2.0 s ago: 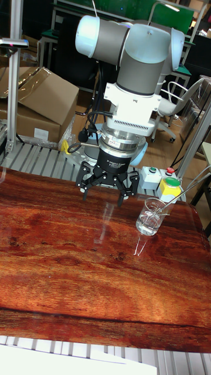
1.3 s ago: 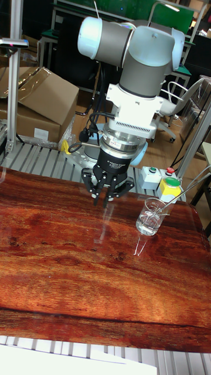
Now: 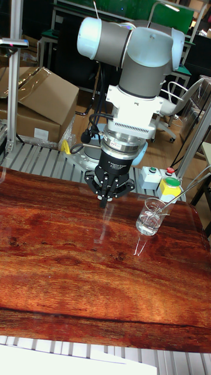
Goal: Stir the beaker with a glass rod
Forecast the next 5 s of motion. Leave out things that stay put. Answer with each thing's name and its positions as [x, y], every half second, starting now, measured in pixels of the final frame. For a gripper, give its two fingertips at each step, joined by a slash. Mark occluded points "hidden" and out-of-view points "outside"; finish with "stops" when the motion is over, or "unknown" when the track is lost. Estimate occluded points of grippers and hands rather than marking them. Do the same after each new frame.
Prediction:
black two-finger gripper: [102, 207]/[104, 207] [97, 208]/[99, 209] [94, 210]/[96, 211] [92, 209]/[94, 209] [95, 207]/[97, 208] [110, 207]/[112, 207] [117, 207]/[119, 207] [116, 207]/[118, 207] [114, 206]/[116, 206] [119, 204]/[121, 204] [128, 201]/[130, 201]

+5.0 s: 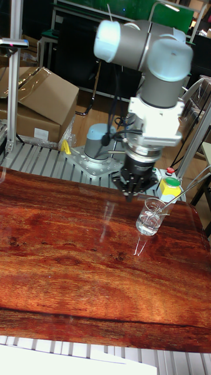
black two-finger gripper: [128, 201]/[130, 201] [135, 202]/[137, 202] [129, 207]/[131, 207] [134, 206]/[136, 206] [141, 206]/[142, 205] [146, 205]/[148, 205] [148, 198]/[150, 198] [150, 192]/[152, 191] [152, 186]/[153, 186] [148, 187]/[149, 186] [145, 188]/[146, 187]

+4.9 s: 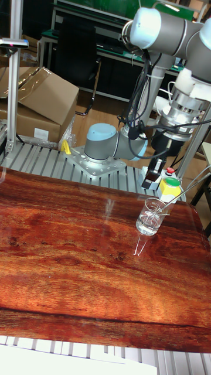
black two-finger gripper: [145, 188]/[146, 187] [150, 188]/[151, 187] [157, 189]/[157, 188] [160, 189]/[160, 188] [161, 190]/[160, 188] [162, 189]/[162, 188] [167, 186]/[166, 185] [168, 187]/[167, 185] [170, 188]/[169, 186] [172, 189]/[171, 187] [174, 189]/[173, 187]

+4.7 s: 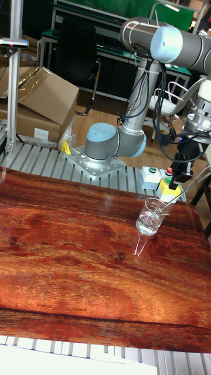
black two-finger gripper: [172, 189]/[171, 187] [174, 189]/[173, 187] [177, 189]/[175, 186] [181, 191]/[179, 187] [185, 192]/[182, 188] [188, 192]/[184, 187] [190, 192]/[186, 186] [191, 192]/[187, 186] [192, 193]/[188, 187] stops

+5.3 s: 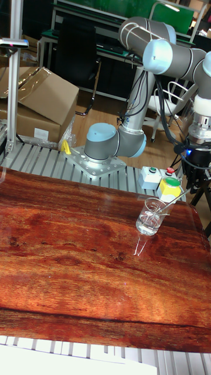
glass rod: [177, 199] [177, 200] [178, 202] [178, 202] [178, 200] [177, 198] [178, 198] [181, 201] [185, 204] stops
glass beaker with water: [151, 217] [151, 217] [153, 223] stops
black two-finger gripper: [193, 193]/[189, 188] [193, 193]/[190, 190] [192, 194]/[191, 192] [192, 193]/[191, 191] [193, 191]/[192, 189] [193, 190]/[192, 188] [194, 190]/[193, 188] [198, 193]/[197, 191] [202, 196]/[202, 194] stops

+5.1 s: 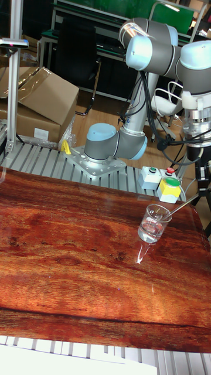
glass rod: [185, 204] [183, 203] [181, 203] [178, 203] [176, 203] [176, 204] [176, 205] [176, 205] [175, 203] [176, 202] [179, 204]
black two-finger gripper: [203, 196]/[202, 194] [201, 196]/[200, 194] [198, 196]/[198, 194] [195, 196]/[195, 194] [193, 196]/[193, 194] [192, 197]/[193, 195] [193, 197]/[193, 196] [193, 197]/[193, 196] [191, 194]/[192, 193] [191, 193]/[192, 191] [195, 194]/[195, 193]

